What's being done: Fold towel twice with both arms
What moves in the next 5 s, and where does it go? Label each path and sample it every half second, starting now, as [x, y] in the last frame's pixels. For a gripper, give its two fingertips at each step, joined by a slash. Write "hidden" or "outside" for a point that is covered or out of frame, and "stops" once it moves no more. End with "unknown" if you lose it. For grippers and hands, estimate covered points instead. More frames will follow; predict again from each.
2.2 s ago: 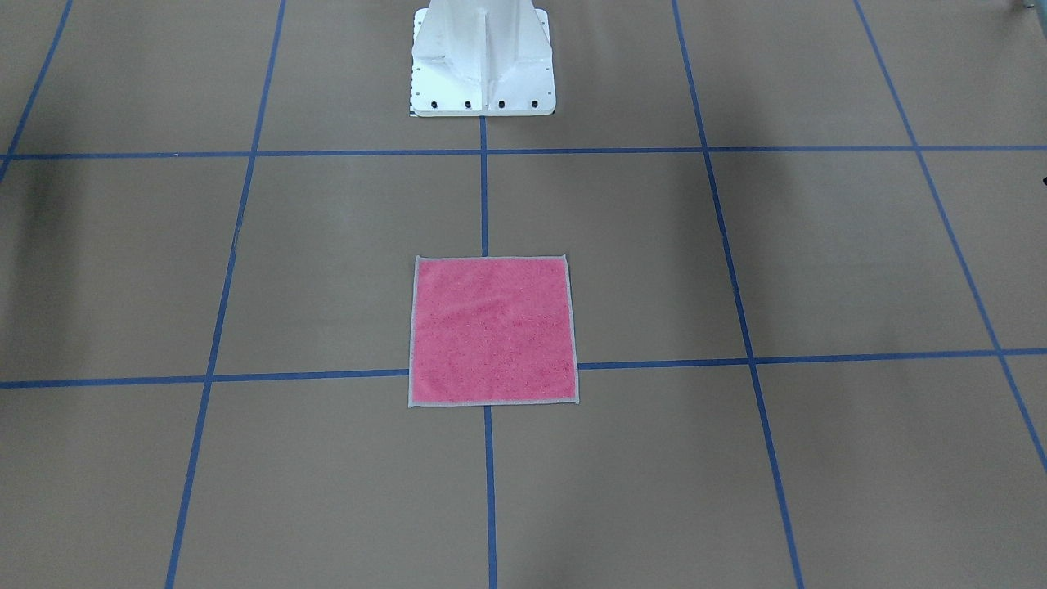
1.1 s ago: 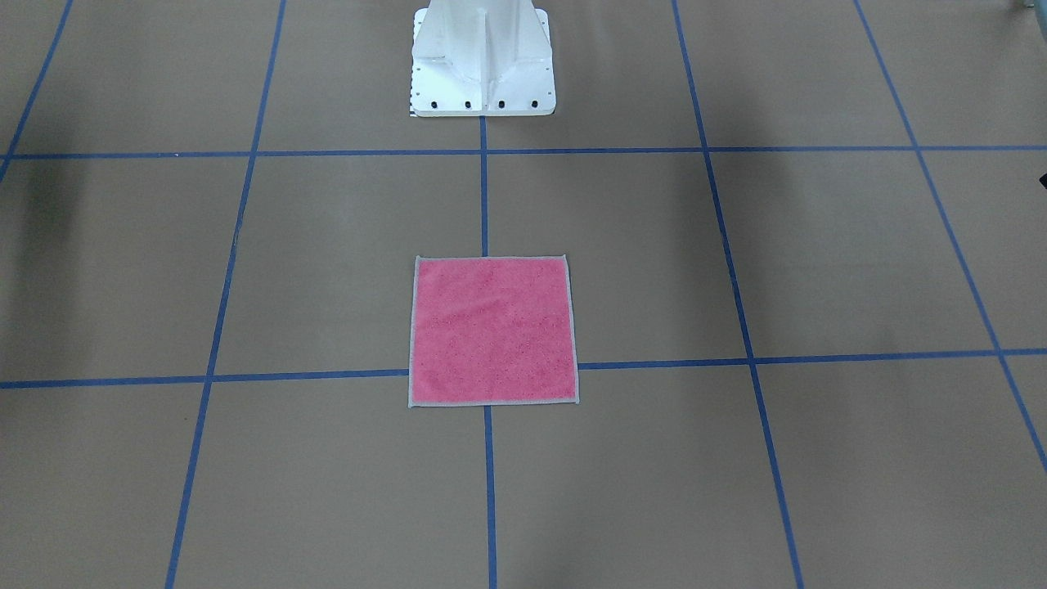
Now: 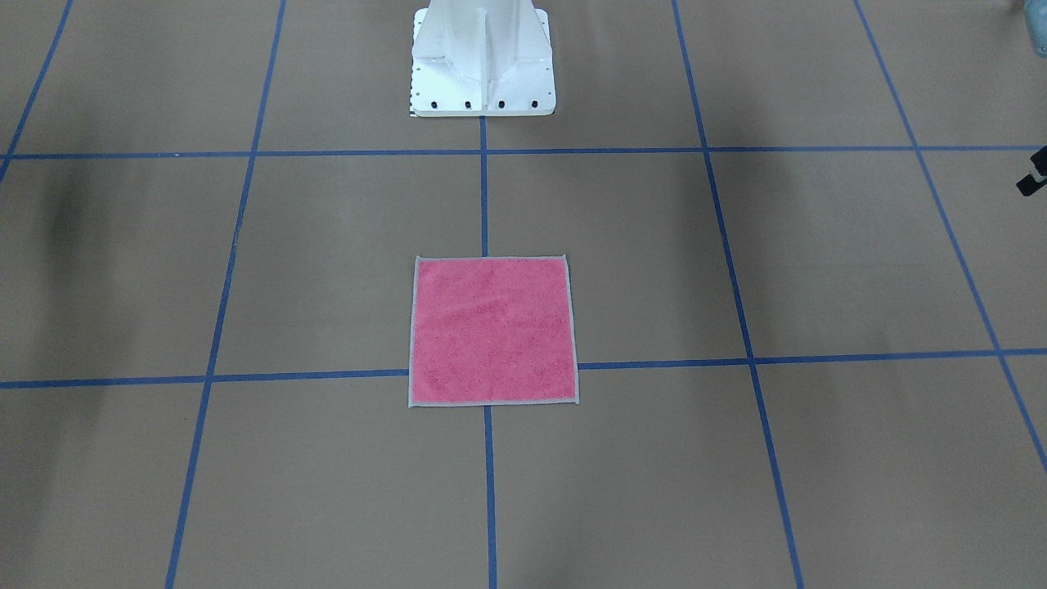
robot's left gripper: outside/[1022, 192] outside/[1008, 196] outside/[1004, 197] outside/[999, 198] [1045, 203]/[991, 199] [1045, 203]/[990, 199] [1045, 203]/[990, 199] [1041, 201]/[987, 196] [1040, 201]/[986, 196] [1038, 201]/[985, 196] [982, 221]/[932, 220]
robot's right gripper: outside [165, 266]/[110, 267] [338, 248]/[292, 237] [416, 228]/[374, 212] [441, 236]/[405, 215] [438, 256]/[409, 235] [435, 265]/[412, 248] [430, 266]/[414, 254] [430, 266]/[416, 256] [424, 260]/[424, 260] [420, 257]/[420, 257]

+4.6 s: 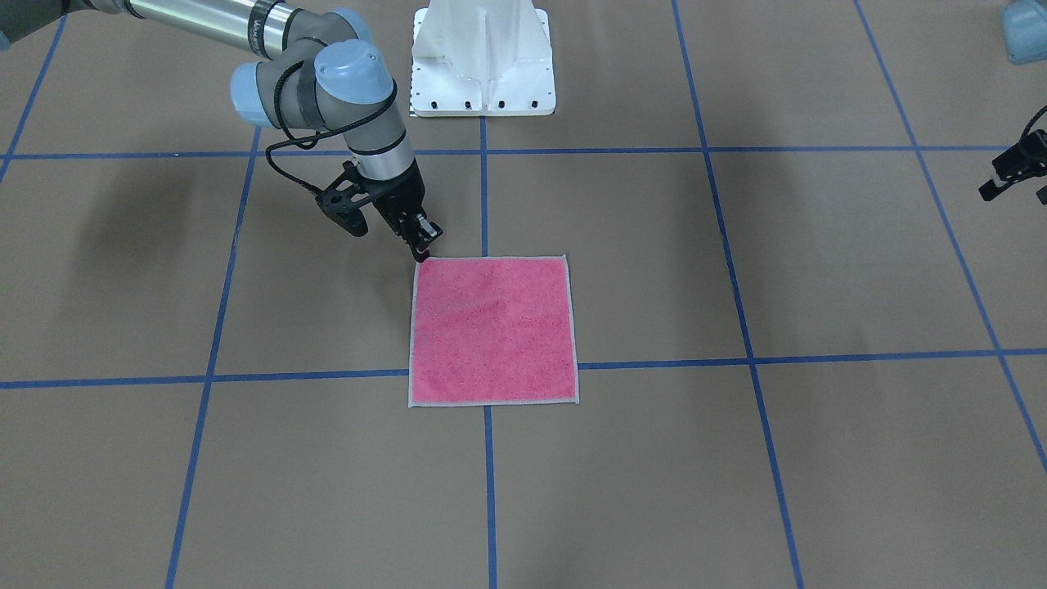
robot's left gripper: [1037, 202]/[983, 197] [967, 226]/[918, 225] [812, 249]/[764, 255] [661, 232]/[618, 247] [593, 232]/[552, 250] [572, 233]/[535, 248] [563, 235]/[534, 247] [561, 238]/[534, 249] [551, 241]/[525, 252] [549, 244]/[529, 253] [547, 246]/[533, 252]
robot's right gripper: [424, 260]/[424, 260] [419, 257]/[419, 257] [415, 248]/[415, 248] [413, 246]/[413, 246] [406, 246]/[406, 246] stops

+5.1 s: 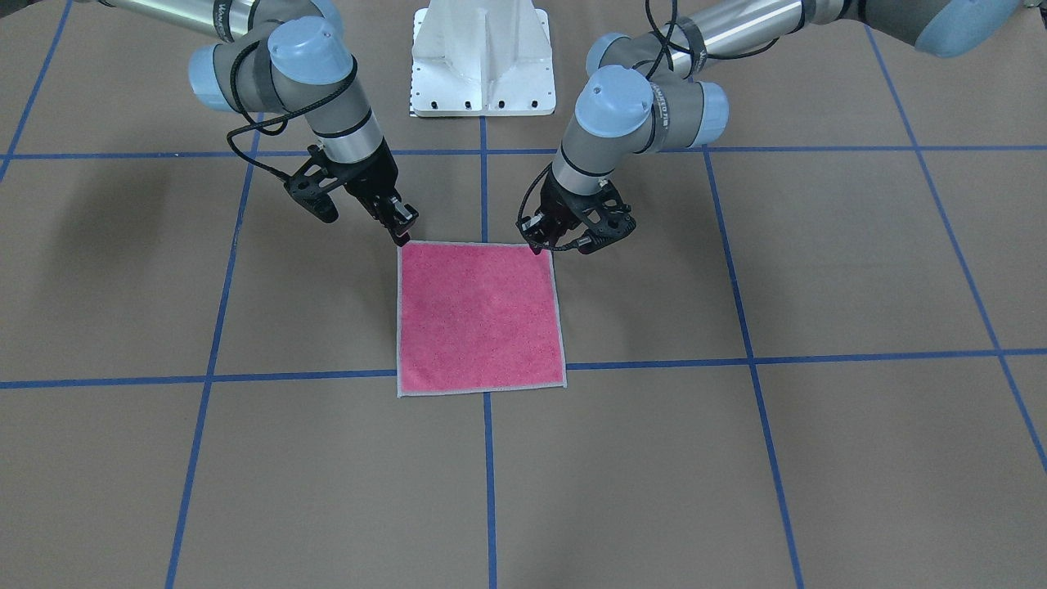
pink and grey towel: [479, 317] [479, 317] [479, 317] [478, 313] [475, 304] [474, 316] [475, 327] [476, 334] stops
robot's left gripper: [547, 246]/[533, 251] [546, 246]/[536, 251] [543, 247]/[539, 249] [538, 245]/[538, 245] [536, 228]/[536, 228] [549, 249]/[549, 249] [554, 288]/[554, 288] [556, 305]/[556, 305] [561, 316]/[561, 316] [560, 331]/[560, 331] [562, 335]/[562, 335]
robot's right gripper: [405, 243]/[405, 243] [404, 243]/[404, 243] [404, 243]/[404, 243] [404, 244]/[404, 244] [400, 231]/[400, 231] [387, 247]/[387, 247] [391, 288]/[391, 288] [397, 312]/[397, 312] [402, 325]/[402, 325] [400, 333]/[400, 333] [399, 337]/[399, 337]

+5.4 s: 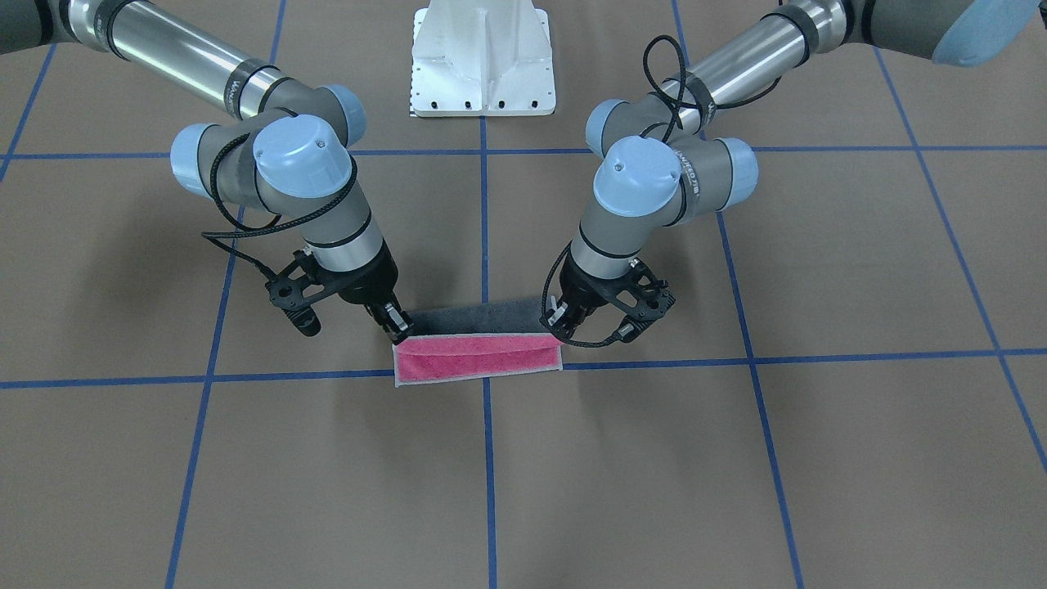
robot's left gripper: [563, 336]/[563, 336] [561, 337]/[561, 337] [560, 343]/[560, 343] [571, 335]/[548, 353] [578, 324]/[536, 354] stops
robot's right gripper: [400, 340]/[400, 340] [401, 344]/[401, 344] [407, 353]/[401, 347] [417, 366]/[389, 334] [414, 362]/[381, 325] [405, 340]/[376, 306] [405, 331]/[382, 300] [403, 329]/[383, 302] [398, 320]/[394, 314] [403, 313]/[403, 313] [398, 292]/[398, 292]

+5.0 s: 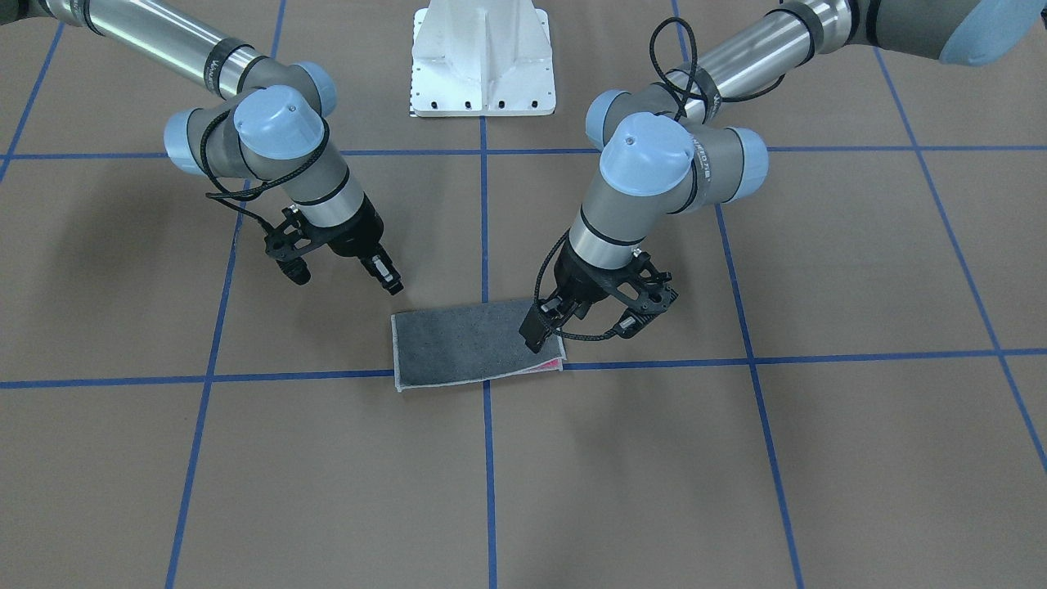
pink and grey towel: [478, 344] [478, 344] [478, 344] [478, 344] [478, 344] [478, 344] [476, 337] [472, 322] [475, 301] [481, 283] [488, 268]
robot's left gripper: [575, 318]/[533, 347] [575, 317]/[532, 347] [575, 317]/[532, 347] [575, 317]/[533, 347] [574, 317]/[532, 347] [573, 315]/[531, 345] [573, 315]/[531, 345] [577, 298]/[535, 325] [587, 276]/[545, 301] stops
robot's right gripper: [398, 292]/[398, 292] [397, 320]/[389, 307] [399, 327]/[390, 311] [399, 325]/[392, 312] [403, 320]/[399, 313] [401, 315]/[401, 315] [401, 306]/[401, 305] [409, 271]/[409, 271] [439, 229]/[439, 229] [470, 200]/[470, 200] [491, 184]/[491, 184]

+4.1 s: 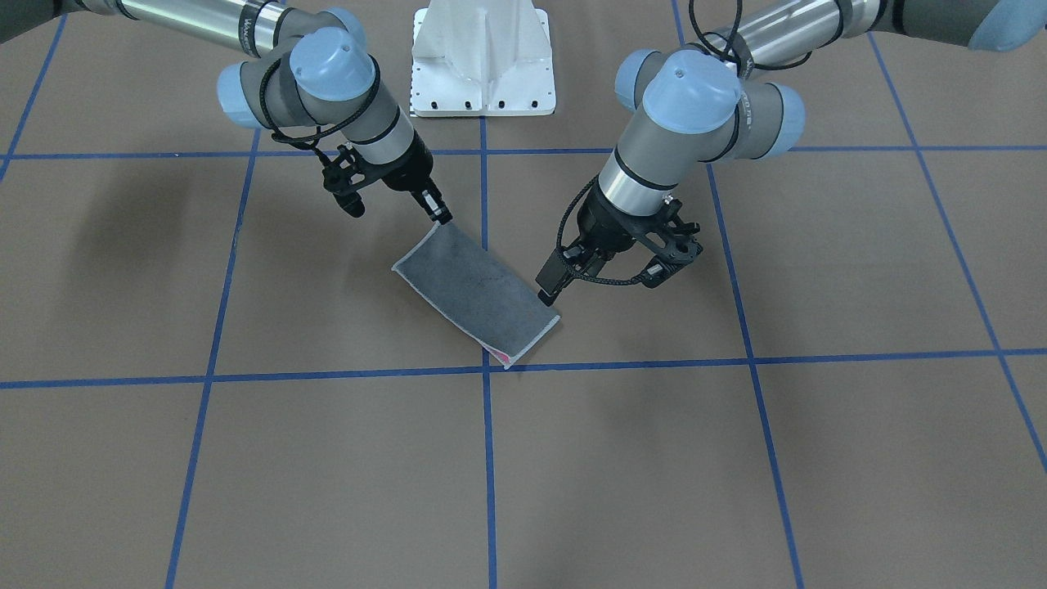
pink and grey towel: [476, 294] [483, 279] [491, 263] [495, 255] stops
robot's left gripper: [587, 276]/[545, 301] [587, 275]/[545, 300] [588, 269]/[546, 294] [588, 268]/[547, 293] [590, 268]/[548, 294] [594, 267]/[552, 292] [580, 238]/[542, 262] [558, 196]/[523, 214] [547, 178]/[517, 191] [538, 170]/[510, 180] [529, 171]/[505, 181]
robot's right gripper: [448, 220]/[448, 219] [478, 194]/[478, 194] [495, 182]/[495, 182] [504, 178]/[504, 177] [511, 179]/[511, 179] [516, 188]/[507, 176] [474, 221]/[448, 185] [422, 255]/[390, 223] [411, 268]/[378, 237] [408, 275]/[376, 243] [401, 280]/[370, 247]

